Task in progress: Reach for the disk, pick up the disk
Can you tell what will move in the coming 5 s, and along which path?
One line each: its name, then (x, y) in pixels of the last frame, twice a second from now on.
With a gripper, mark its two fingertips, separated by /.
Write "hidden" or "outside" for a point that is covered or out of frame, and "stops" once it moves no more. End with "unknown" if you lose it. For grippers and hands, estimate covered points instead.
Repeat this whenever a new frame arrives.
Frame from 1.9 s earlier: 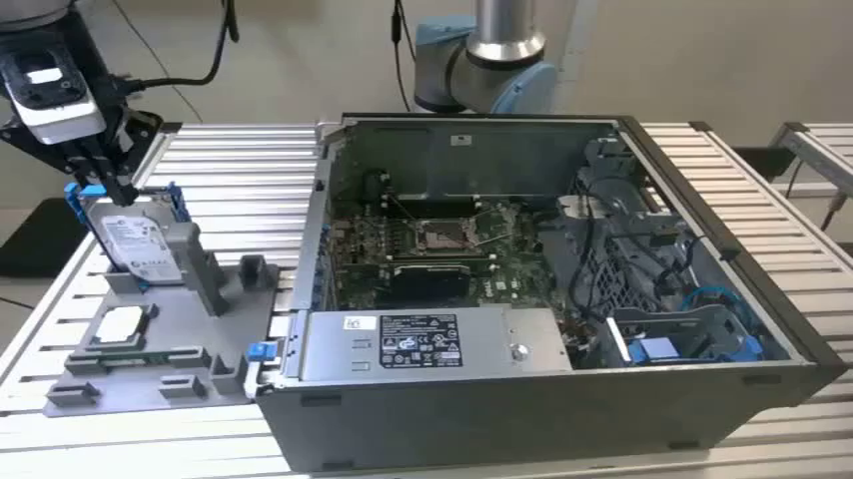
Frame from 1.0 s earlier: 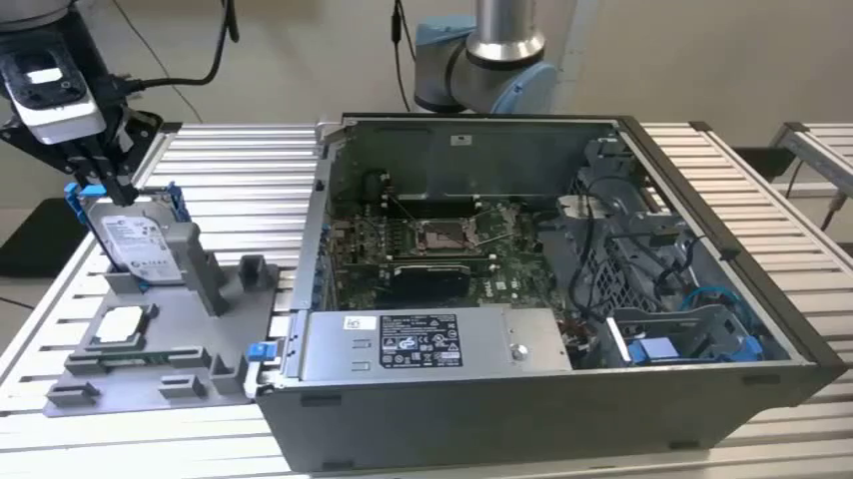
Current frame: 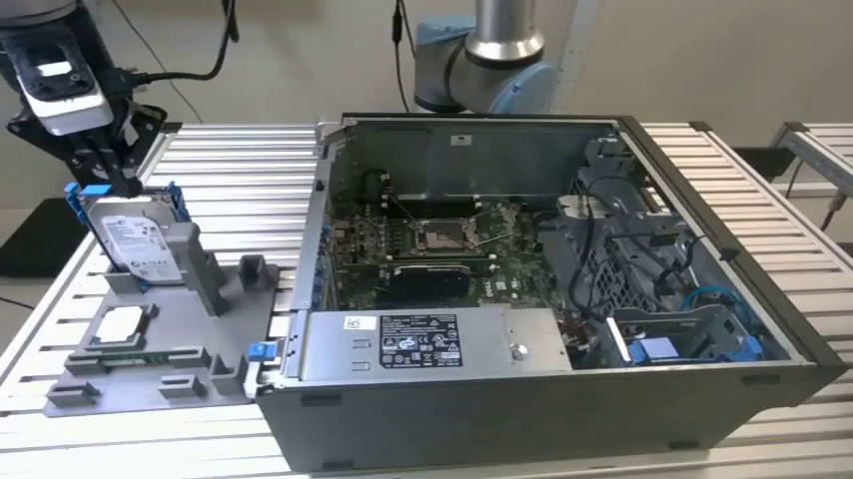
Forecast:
gripper: (148, 206)/(148, 206) (149, 192)/(149, 192) (132, 189)/(132, 189) (115, 188)/(115, 188) (108, 189)/(108, 189) (103, 189)/(103, 189) (98, 190)/(98, 190) stops

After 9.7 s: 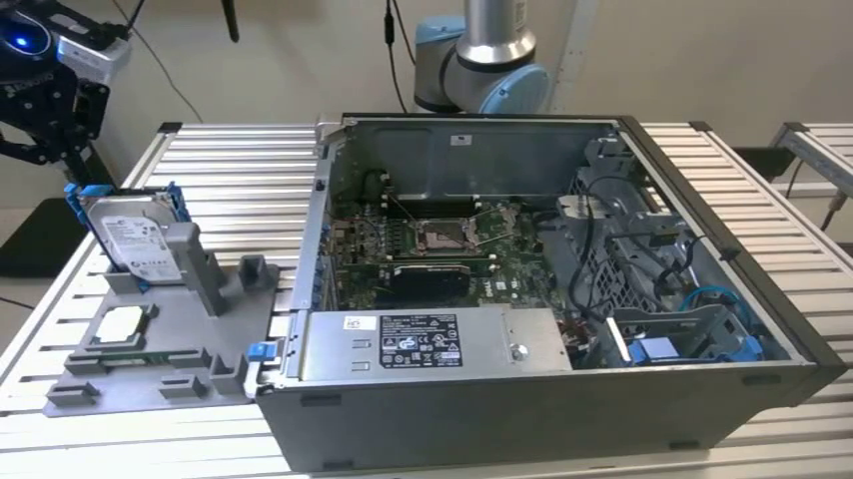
gripper: (89, 192)/(89, 192) (88, 193)/(88, 193) (88, 193)/(88, 193) (87, 193)/(87, 193) (87, 194)/(87, 194) (87, 194)/(87, 194) (88, 194)/(88, 194) (97, 159)/(67, 213) (100, 158)/(68, 215) (107, 162)/(77, 220) (112, 169)/(85, 226)

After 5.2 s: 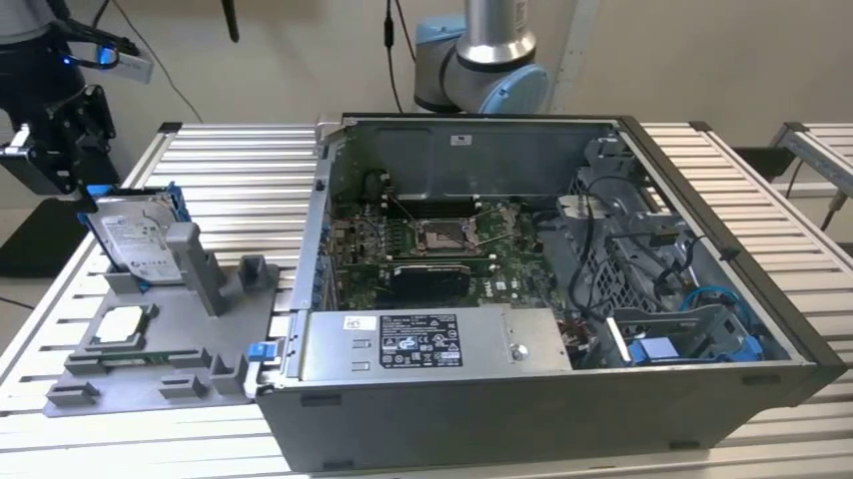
gripper: (114, 172)/(87, 229) (117, 177)/(93, 233) (118, 181)/(94, 237) (121, 187)/(99, 243) (124, 193)/(102, 249) (127, 199)/(106, 255) (130, 204)/(109, 260) (131, 207)/(111, 263) (126, 242)/(126, 242) stops

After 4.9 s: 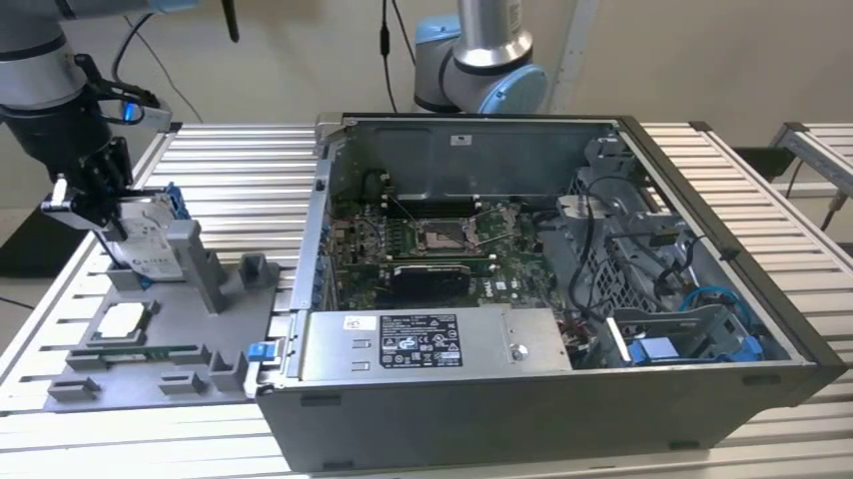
hard disk in blue caddy: (140, 234) (140, 234) (140, 234) (140, 234) (140, 234) (140, 234) (140, 233) (138, 227) (135, 222) (133, 218) (132, 215)
gripper: (126, 242)/(126, 242) (126, 242)/(126, 242) (126, 242)/(126, 242) (126, 242)/(126, 242) (126, 242)/(126, 242) (126, 242)/(126, 242) (125, 241)/(125, 241) (123, 236)/(123, 236) (120, 231)/(120, 231) (118, 227)/(118, 227) (116, 223)/(116, 223)

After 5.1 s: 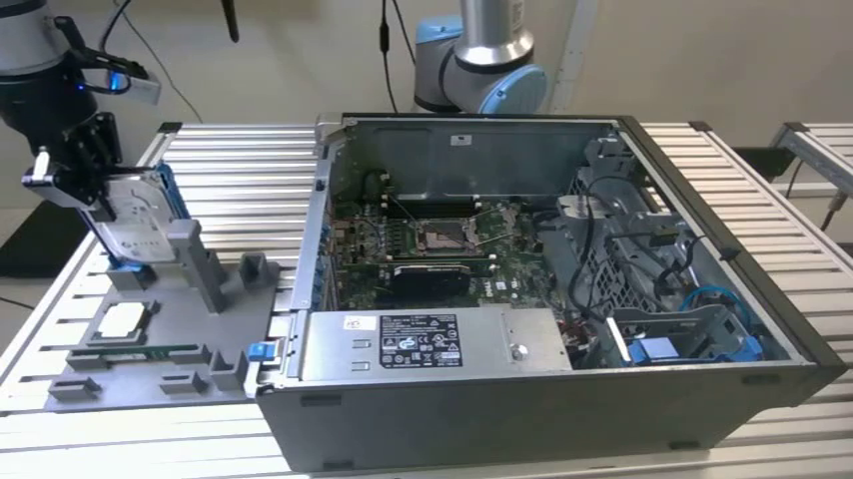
hard disk in blue caddy: (132, 214) (131, 213) (130, 211) (130, 210) (129, 209) (128, 207) (128, 206) (128, 206) (125, 202) (122, 198) (120, 194)
gripper: (116, 223)/(116, 223) (114, 220)/(114, 220) (113, 218)/(113, 218) (112, 215)/(112, 215) (111, 213)/(111, 213) (110, 212)/(110, 212) (110, 212)/(110, 212) (109, 212)/(109, 212) (107, 208)/(107, 208) (105, 203)/(105, 203) (102, 199)/(102, 199)

